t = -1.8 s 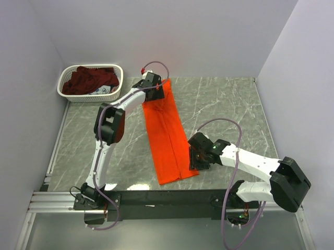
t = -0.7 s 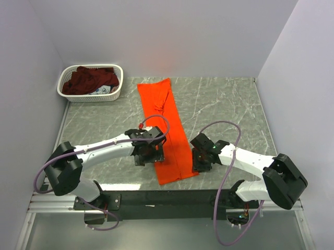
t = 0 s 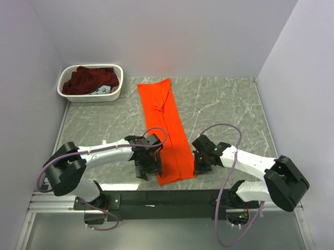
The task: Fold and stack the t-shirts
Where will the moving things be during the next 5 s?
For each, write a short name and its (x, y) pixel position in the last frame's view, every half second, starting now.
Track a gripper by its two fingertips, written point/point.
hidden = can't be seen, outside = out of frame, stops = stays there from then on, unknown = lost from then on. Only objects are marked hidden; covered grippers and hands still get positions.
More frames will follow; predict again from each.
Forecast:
orange t-shirt: (166, 132) (166, 132) (166, 132) (166, 132) (166, 132) (166, 137) (166, 145) (166, 133) (165, 128) (164, 125) (164, 124)
robot's left gripper: (148, 179)/(161, 176) (151, 185)/(159, 183) (154, 183)/(162, 182) (155, 182)/(163, 180) (158, 185)/(161, 184) (156, 188)/(156, 188) (145, 196)/(145, 196) (148, 161)/(148, 161) (147, 137)/(147, 137) (146, 130)/(146, 130) (147, 126)/(147, 126)
robot's right gripper: (194, 174)/(194, 174) (194, 174)/(194, 174) (194, 174)/(194, 174) (194, 174)/(194, 174) (194, 174)/(194, 174) (195, 180)/(195, 180) (192, 191)/(192, 191) (190, 161)/(190, 161) (185, 136)/(185, 136) (183, 129)/(183, 129) (182, 127)/(182, 127)

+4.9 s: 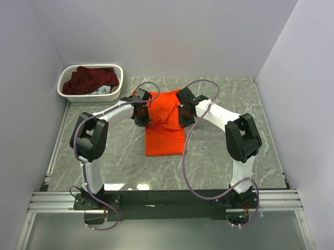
robot's left gripper: (147, 126)/(147, 126) (142, 125)/(148, 124) (145, 126)/(152, 124) (151, 146)/(154, 146) (151, 147)/(155, 146) (147, 126)/(151, 125) (149, 120)/(152, 119) (143, 114)/(149, 111) (149, 151)/(154, 149) (147, 152)/(150, 150) (140, 155)/(145, 152)
robot's right gripper: (182, 127)/(182, 127) (181, 127)/(182, 127) (172, 121)/(173, 121) (165, 133)/(165, 133) (169, 105)/(169, 105) (171, 123)/(172, 123) (173, 122)/(175, 122) (174, 129)/(175, 129) (172, 142)/(173, 143) (178, 148)/(179, 149) (181, 147)/(182, 148)

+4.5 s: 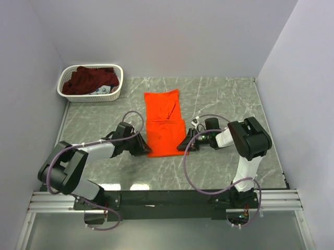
orange t-shirt: (165, 124) (165, 125) (165, 125) (165, 125) (165, 125) (165, 125) (164, 127) (164, 127) (164, 127) (165, 141) (166, 156)
robot's left gripper: (148, 152)/(151, 150) (139, 155)/(145, 152) (138, 158)/(147, 155) (143, 155)/(153, 152) (146, 157)/(154, 155) (153, 157)/(153, 157) (152, 160)/(152, 160) (152, 160)/(152, 160) (152, 161)/(152, 161) (148, 176)/(148, 176) (150, 184)/(150, 184)
robot's right gripper: (177, 148)/(178, 149) (180, 147)/(181, 147) (182, 154)/(183, 154) (186, 149)/(194, 149) (188, 157)/(197, 157) (185, 159)/(194, 159) (183, 154)/(189, 155) (183, 156)/(188, 157) (184, 156)/(184, 156) (187, 175)/(187, 175) (194, 173)/(194, 173)

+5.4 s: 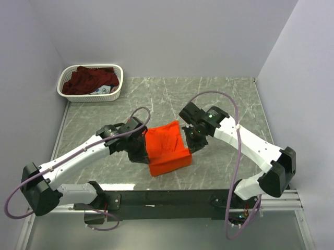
orange t-shirt: (166, 149) (165, 144) (164, 141) stops
robot's left gripper: (149, 162)/(149, 162) (145, 144)/(145, 144) (142, 134)/(142, 134) (138, 131)/(143, 130) (141, 124)/(148, 121) (147, 130)/(151, 128) (145, 121)/(151, 118) (156, 154)/(156, 154) (149, 159)/(150, 159) (132, 149)/(136, 146) (136, 148)/(141, 144)
robot's right gripper: (191, 152)/(191, 152) (185, 132)/(185, 132) (180, 124)/(180, 124) (177, 121)/(180, 121) (174, 117)/(177, 117) (168, 121)/(170, 121) (169, 118)/(170, 118) (172, 145)/(173, 146) (175, 146)/(176, 146) (147, 146)/(149, 147) (149, 144)/(151, 145)

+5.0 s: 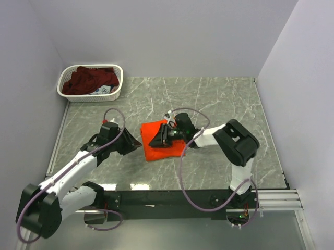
orange t-shirt: (163, 139) (162, 139) (162, 140) (162, 140) (163, 140) (163, 139) (168, 138) (191, 134) (183, 137) (182, 137) (183, 135)
robot's left gripper: (136, 148)/(141, 144) (148, 148)/(149, 147) (142, 154)/(143, 153) (134, 152)/(140, 148) (132, 155)/(141, 149) (136, 150)/(144, 145) (155, 143)/(157, 143) (175, 137)/(177, 136) (161, 145)/(169, 139) (133, 126)/(142, 119) (103, 119)/(112, 111)
robot's right gripper: (149, 144)/(151, 145) (167, 145)/(169, 146) (169, 137)/(171, 138) (172, 120)/(173, 121) (179, 120)/(182, 122) (191, 144)/(197, 146) (197, 146)/(203, 148) (196, 148)/(205, 157) (194, 145)/(200, 156) (185, 148)/(190, 159) (186, 152)/(186, 153)

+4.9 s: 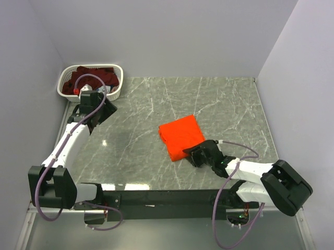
orange t-shirt: (182, 137) (186, 128) (214, 107) (230, 95) (235, 89) stops
robot's left gripper: (107, 116)/(116, 108) (100, 119)/(109, 111) (99, 119)/(108, 112) (98, 120)/(107, 112) (98, 120)/(107, 113) (98, 120)/(107, 113) (98, 120)/(107, 113) (98, 120)/(107, 113) (99, 120)/(107, 113) (95, 118)/(105, 110) (72, 122)/(88, 111)
robot's right gripper: (184, 150)/(186, 156) (189, 143)/(189, 143) (216, 115)/(216, 115) (232, 107)/(232, 107) (234, 97)/(234, 97) (236, 96)/(235, 104) (233, 93)/(235, 95) (226, 93)/(226, 93) (221, 95)/(223, 97) (234, 77)/(242, 86) (245, 118)/(258, 126)

